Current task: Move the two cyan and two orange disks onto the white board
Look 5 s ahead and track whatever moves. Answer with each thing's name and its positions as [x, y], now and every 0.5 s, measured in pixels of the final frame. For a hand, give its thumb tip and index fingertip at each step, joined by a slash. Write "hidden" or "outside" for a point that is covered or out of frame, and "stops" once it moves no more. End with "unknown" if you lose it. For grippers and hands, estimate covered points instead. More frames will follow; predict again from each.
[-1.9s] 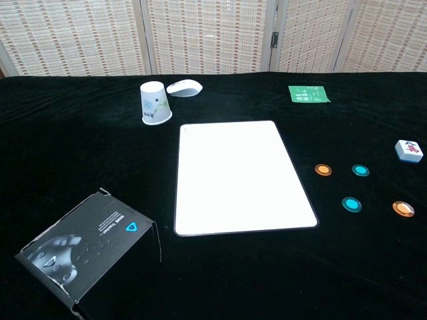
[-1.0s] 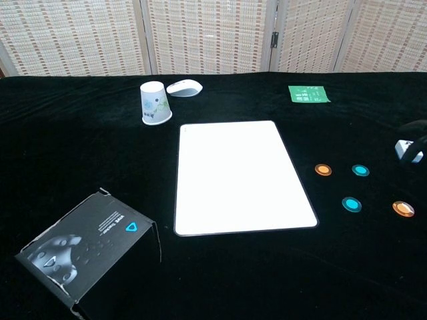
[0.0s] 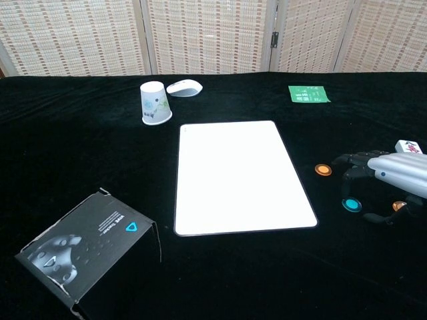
cyan disk: [352, 205] [351, 205] [337, 196] [282, 190] [240, 203] [233, 209] stops
cyan disk: hidden hidden hidden hidden hidden [360, 171] [360, 171] [360, 171] [360, 171] [360, 170] [353, 160]
five-fingered robot hand: [366, 216]/[345, 196] [360, 214]/[343, 197] [343, 205]/[328, 190] [288, 199]/[273, 185] [252, 204]/[227, 181] [290, 178]/[264, 150] [373, 171]/[351, 147] [379, 174]/[363, 157] [369, 176]/[354, 162] [365, 176]/[353, 164] [358, 168]/[346, 156]

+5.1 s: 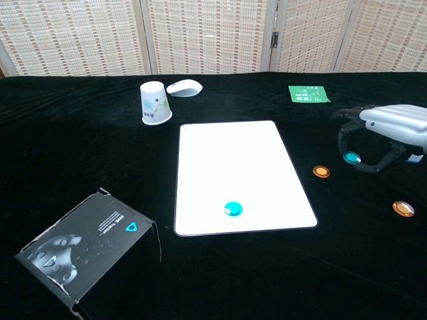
cyan disk: [352, 158] [285, 185] [260, 200] [257, 208] stops
orange disk: [321, 171] [321, 171] hidden hidden [321, 171] [321, 171] [321, 171] [321, 172] [308, 169] [274, 161] [238, 163]
five-fingered robot hand: [356, 166]/[344, 153] [292, 195]/[275, 181] [267, 209]/[249, 196] [268, 206]/[245, 188] [305, 175]/[284, 154] [343, 163]/[328, 150] [329, 175]/[315, 163] [327, 179]/[313, 166] [313, 176]/[301, 164] [280, 169]/[266, 156] [243, 170]/[230, 159]

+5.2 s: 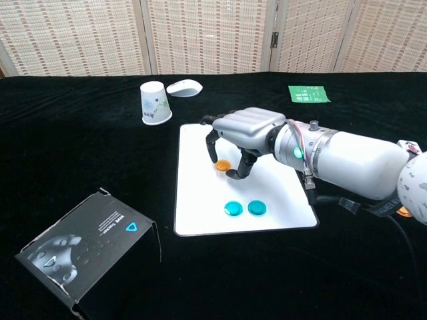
orange disk: [403, 209] [403, 209] [403, 209] [403, 209] [404, 209] [406, 211] [407, 209] [353, 168] [289, 161] [250, 166] [248, 171]
five-fingered robot hand: [228, 173]/[216, 161] [275, 158]/[255, 139] [352, 166]/[325, 137] [421, 205]/[392, 176] [423, 221]/[398, 201] [416, 221]/[396, 201] [415, 219]/[398, 202] [360, 177]/[344, 162] [296, 169]/[282, 156] [256, 171]/[244, 159] [260, 163]/[242, 143]

